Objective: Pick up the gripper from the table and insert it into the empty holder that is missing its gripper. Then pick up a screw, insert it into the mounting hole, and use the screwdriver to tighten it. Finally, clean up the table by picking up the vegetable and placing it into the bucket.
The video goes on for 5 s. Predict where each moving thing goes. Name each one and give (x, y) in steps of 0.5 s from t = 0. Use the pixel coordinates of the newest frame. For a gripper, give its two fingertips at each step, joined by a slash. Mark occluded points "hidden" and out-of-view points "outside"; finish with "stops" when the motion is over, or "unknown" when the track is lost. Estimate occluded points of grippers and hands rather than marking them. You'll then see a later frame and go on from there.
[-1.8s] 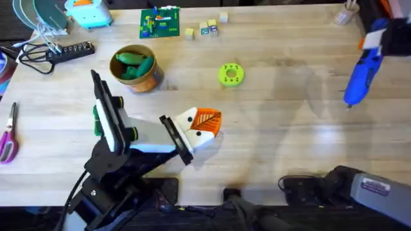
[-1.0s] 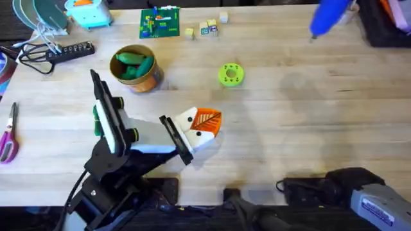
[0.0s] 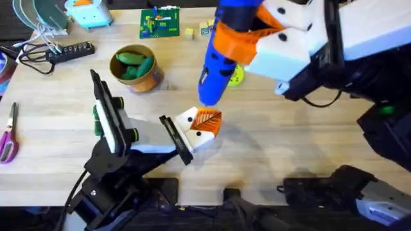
blue electric screwdriver: (227, 44) (211, 50) (196, 56) (193, 52) (199, 41) (204, 30) (297, 55) (342, 93) (345, 94) stops
left gripper: (220, 112)/(222, 114) (220, 112)/(222, 114) (220, 112)/(222, 114) (220, 112)/(222, 114) (220, 112)/(222, 114) (220, 112)/(222, 114) (220, 112)/(222, 114) (220, 112)/(222, 114) (218, 109)/(224, 117) (209, 99)/(232, 127) (199, 95)/(217, 120)
right gripper: (215, 40)/(226, 18) (197, 48)/(206, 28) (180, 57)/(186, 38) (177, 53)/(182, 35) (183, 40)/(188, 23) (188, 27)/(194, 10) (281, 49)/(301, 36) (326, 82)/(344, 73) (328, 83)/(351, 74) (322, 80)/(361, 69) (319, 68)/(366, 58)

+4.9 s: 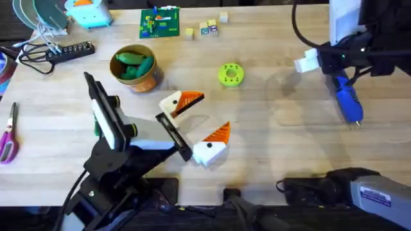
green toy vegetable bundle: (100, 121) (100, 121) (100, 121) (100, 121) (100, 121) (100, 121) (100, 121) (100, 121) (100, 121) (94, 114) (101, 67)
left gripper: (204, 96)/(229, 121) (178, 95)/(167, 114) (152, 94)/(104, 107) (117, 90)/(65, 111) (109, 101)/(65, 119) (110, 107)/(70, 120) (108, 113)/(75, 126) (113, 113)/(83, 125) (115, 115)/(91, 126) (100, 112)/(91, 117) (103, 65)/(97, 67)

